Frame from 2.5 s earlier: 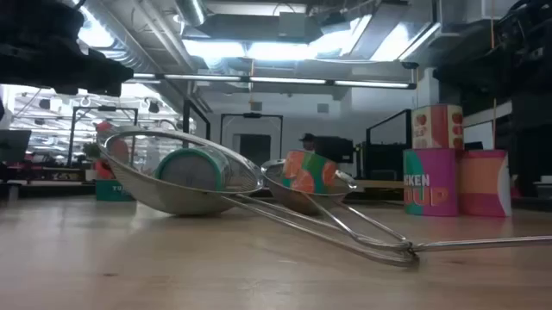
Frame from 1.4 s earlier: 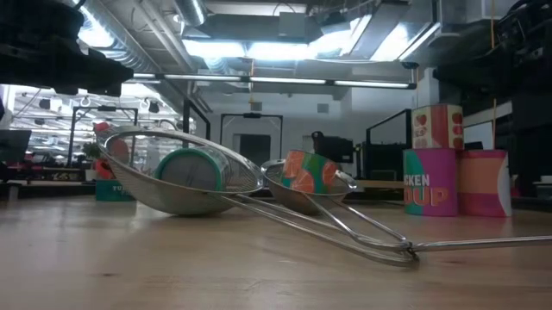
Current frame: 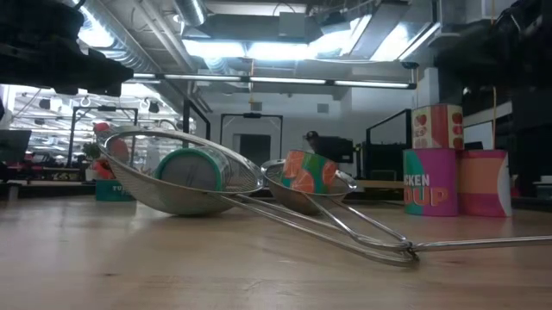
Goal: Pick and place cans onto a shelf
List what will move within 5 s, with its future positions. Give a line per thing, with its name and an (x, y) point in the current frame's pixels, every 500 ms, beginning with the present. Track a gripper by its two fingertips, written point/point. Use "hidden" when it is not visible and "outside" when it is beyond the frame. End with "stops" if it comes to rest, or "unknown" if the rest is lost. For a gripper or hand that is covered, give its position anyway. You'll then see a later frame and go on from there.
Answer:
robot's right gripper: (436, 54)/(432, 61) (447, 6)/(438, 22) outside outside/(408, 10) (407, 37)/(411, 52) (409, 79)/(415, 89) (414, 96)/(420, 104) (412, 106)/(418, 112) (415, 106)/(420, 112) (409, 89)/(415, 94) (423, 109)/(428, 112)

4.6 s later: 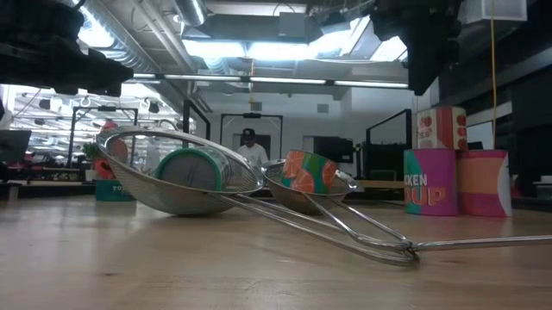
red and cream tomato can: (442, 129) (442, 129) (442, 129) (442, 129) (439, 130) (435, 131) (424, 122) (388, 87) (365, 106) (346, 134) (329, 156)
robot's right gripper: (414, 91)/(419, 96) (423, 110)/(428, 113) (423, 111)/(426, 113) (421, 111)/(424, 113) (421, 111)/(424, 113) (420, 116)/(423, 117) (422, 112)/(422, 113) (382, 49)/(382, 50) (365, 73)/(364, 73) (359, 125)/(358, 125) (340, 145)/(339, 145)

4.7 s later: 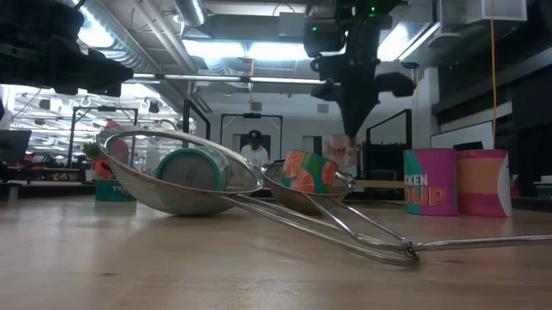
red and cream tomato can: (340, 151) (323, 159) (318, 158) stops
robot's left gripper: (130, 74)/(124, 73) (130, 74)/(124, 73) (130, 74)/(124, 73) (130, 74)/(124, 73) (130, 74)/(124, 73) (131, 70)/(125, 68) (133, 37)/(128, 34) (150, 23)/(146, 18) (149, 56)/(147, 52) (123, 79)/(124, 75) (116, 121)/(119, 119)
robot's right gripper: (350, 138)/(349, 138) (335, 148)/(334, 148) (331, 147)/(330, 147) (331, 148)/(329, 147) (332, 148)/(328, 147) (332, 135)/(328, 134) (356, 75)/(352, 77) (398, 58)/(393, 61) (432, 65)/(426, 69) (423, 73)/(417, 76) (420, 71)/(415, 74)

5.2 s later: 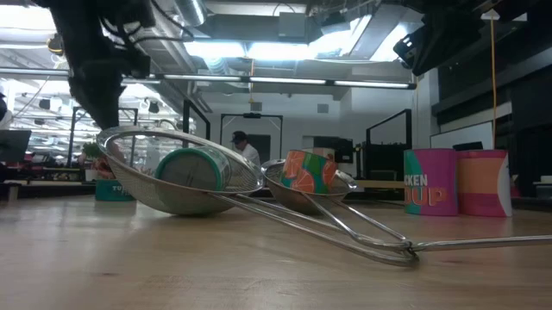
teal tuna can: (116, 190) (116, 190) (116, 190) (116, 190) (116, 190) (96, 186) (95, 127) (159, 56) (234, 51) (267, 80) hidden
robot's left gripper: (115, 136)/(117, 136) (121, 166)/(124, 168) (124, 175)/(126, 178) (118, 182)/(121, 185) (118, 186)/(119, 187) (109, 179)/(109, 180) (104, 114)/(104, 114) (159, 22)/(159, 22) (228, 41)/(228, 41) (273, 97)/(273, 97) (272, 151)/(272, 151)

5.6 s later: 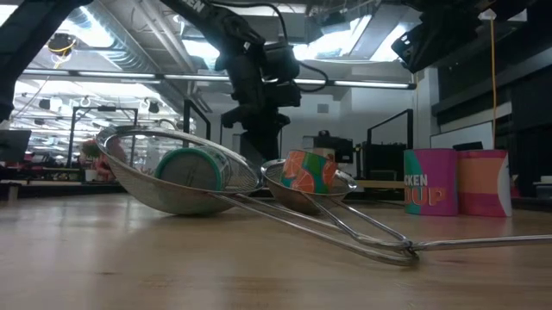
purple and green chicken soup can: (430, 182) (430, 182) (430, 182) (430, 182) (430, 182) (430, 182) (430, 182) (430, 182) (430, 182) (424, 182) (403, 162)
robot's left gripper: (273, 166)/(272, 166) (274, 167)/(271, 167) (275, 159)/(272, 159) (265, 135)/(262, 134) (241, 51)/(237, 48) (190, 66)/(188, 64) (188, 82)/(186, 80) (187, 79)/(184, 78) stops
robot's right gripper: (416, 69)/(411, 72) (416, 69)/(411, 72) (416, 69)/(411, 72) (416, 69)/(411, 72) (414, 68)/(410, 71) (388, 43)/(380, 53) (408, 55)/(399, 73) (424, 126)/(418, 135) (422, 149)/(418, 154) (420, 157)/(418, 159) (420, 157)/(420, 157)

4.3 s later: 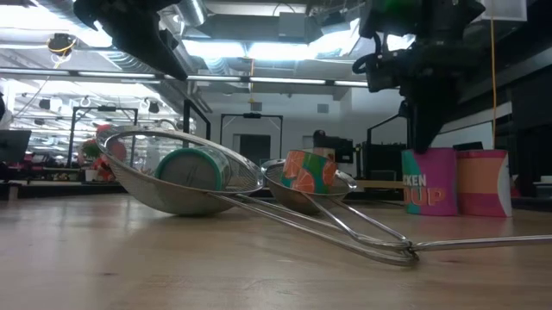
purple and green chicken soup can: (429, 182) (417, 182) (382, 132) (347, 82) (312, 33) (315, 75) (317, 116) (319, 150) (320, 153) stops
robot's right gripper: (420, 156)/(417, 159) (420, 158)/(420, 158) (411, 129)/(411, 130) (355, 44)/(355, 45) (323, 25)/(323, 25) (318, 92)/(318, 92) (322, 133)/(321, 133) (323, 134)/(322, 134) (322, 137)/(322, 137) (324, 143)/(323, 143) (324, 143)/(323, 143)

